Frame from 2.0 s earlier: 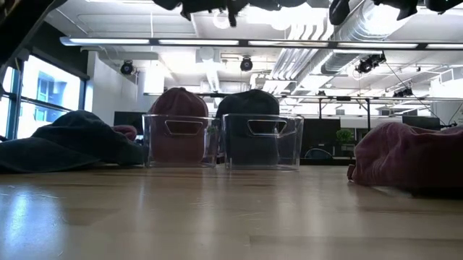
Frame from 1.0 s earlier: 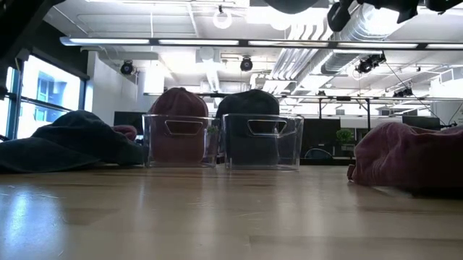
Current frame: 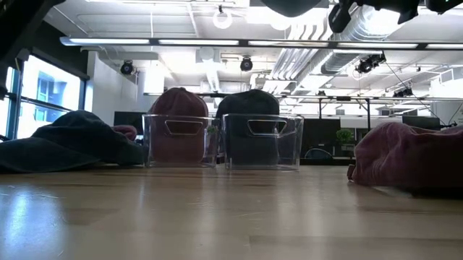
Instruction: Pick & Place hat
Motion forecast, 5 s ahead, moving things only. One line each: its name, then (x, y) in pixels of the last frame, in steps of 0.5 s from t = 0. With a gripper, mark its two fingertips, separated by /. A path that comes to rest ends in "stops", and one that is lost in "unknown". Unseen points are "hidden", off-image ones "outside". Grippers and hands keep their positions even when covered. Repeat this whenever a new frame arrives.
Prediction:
navy baseball cap: (291, 4) (290, 4) (288, 5) (289, 5) (289, 5) (284, 7) (280, 9) (278, 4) (278, 11) stops
robot's right gripper: outside outside outside outside outside outside outside outside (309, 4)/(308, 5) (309, 2)/(308, 4) outside

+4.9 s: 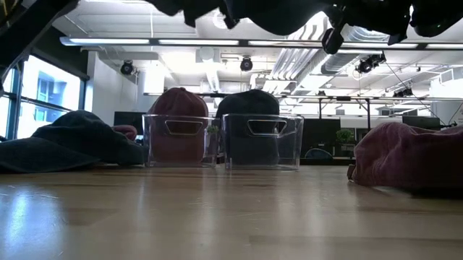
navy baseball cap: (279, 9) (278, 10) (278, 12) (279, 16) (272, 25) (268, 35) (275, 39) (284, 27) (291, 16) (292, 9) (288, 4)
robot's right gripper: outside (310, 0)/(310, 2) (311, 7)/(311, 8) (311, 9)/(311, 10) (321, 17)/(317, 27) outside/(310, 12) outside/(288, 0) outside outside outside outside

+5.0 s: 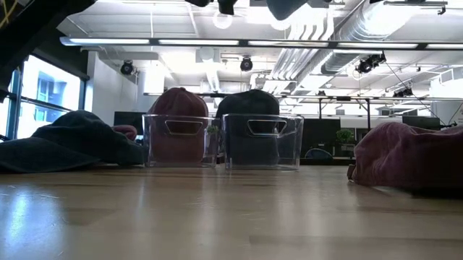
navy baseball cap: (288, 4) (293, 1) (289, 3) (289, 2) (290, 3) (290, 4) (286, 5) (268, 15) (264, 52) (260, 79) (258, 100)
robot's left gripper: outside outside outside outside outside outside outside outside (256, 33)/(255, 33) (242, 74)/(242, 74) (240, 69)/(240, 69)
robot's right gripper: outside outside outside outside outside outside outside (284, 5)/(284, 6) (273, 30)/(273, 31) (264, 64)/(263, 65) (279, 69)/(275, 76)

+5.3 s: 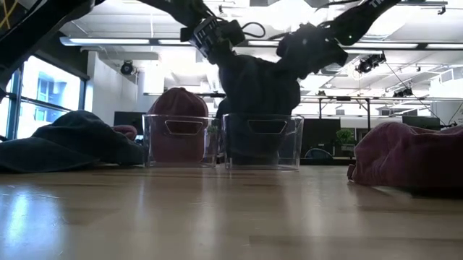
navy baseball cap: (260, 107) (263, 102) (268, 93) (265, 107) (264, 106) (263, 105) (260, 107) (258, 108) stops
robot's left gripper: (242, 66)/(242, 66) (243, 67)/(243, 67) (260, 54)/(253, 34) (254, 61)/(248, 49) (242, 48)/(242, 47) (249, 59)/(240, 38) (255, 64)/(245, 46) (258, 64)/(251, 46) (257, 74)/(249, 52) (233, 77)/(228, 59) (222, 74)/(215, 56)
robot's right gripper: (270, 71)/(267, 83) (269, 53)/(269, 54) (278, 36)/(277, 38) (280, 60)/(279, 64) (297, 45)/(285, 65) (297, 48)/(289, 62) (293, 70)/(292, 73) (293, 55)/(288, 71) (305, 57)/(296, 71) (292, 55)/(284, 65) (284, 66)/(283, 68)

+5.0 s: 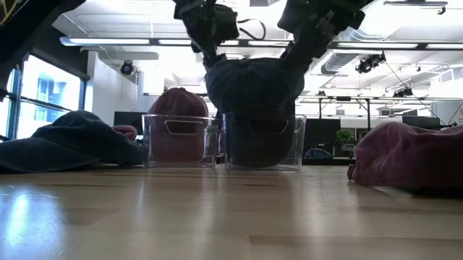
navy baseball cap: (256, 109) (255, 114) (255, 113) (255, 113) (255, 117) (255, 122) (255, 124) stops
robot's left gripper: (222, 74)/(215, 56) (207, 99)/(200, 85) (218, 91)/(217, 89) (231, 77)/(231, 75) (239, 76)/(239, 75) (240, 94)/(241, 90) (239, 79)/(241, 73) (228, 62)/(232, 55) (226, 53)/(228, 46) (222, 48)/(223, 42) (245, 24)/(246, 15)
robot's right gripper: (284, 66)/(283, 68) (288, 71)/(288, 71) (289, 74)/(289, 74) (281, 76)/(281, 76) (280, 88)/(280, 88) (280, 88)/(281, 92) (281, 72)/(282, 78) (272, 98)/(271, 102) (262, 106)/(264, 106) (279, 74)/(283, 78) (365, 64)/(362, 72)

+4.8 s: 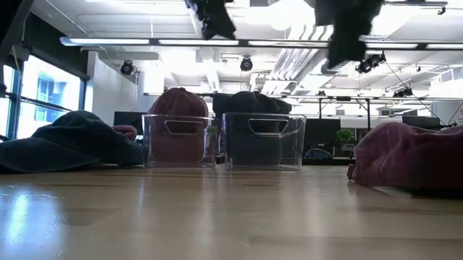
maroon baseball cap: (411, 157) (411, 157) (417, 159) (428, 158) (428, 158) (430, 154) (430, 124) (398, 90) (389, 86) (404, 73) (410, 73)
robot's left gripper: (233, 38)/(234, 31) (256, 13)/(258, 3) (264, 3)/outside (259, 20)/(264, 9) (286, 10)/outside (291, 10)/outside (290, 12)/outside (289, 76)/(299, 67) (338, 67)/(344, 48) (353, 55)/(359, 36) (315, 85)/(318, 69)
robot's right gripper: (327, 60)/(328, 68) (462, 87)/(445, 108) outside outside outside/(461, 93) outside/(439, 160) (442, 65)/(441, 67) outside outside outside outside

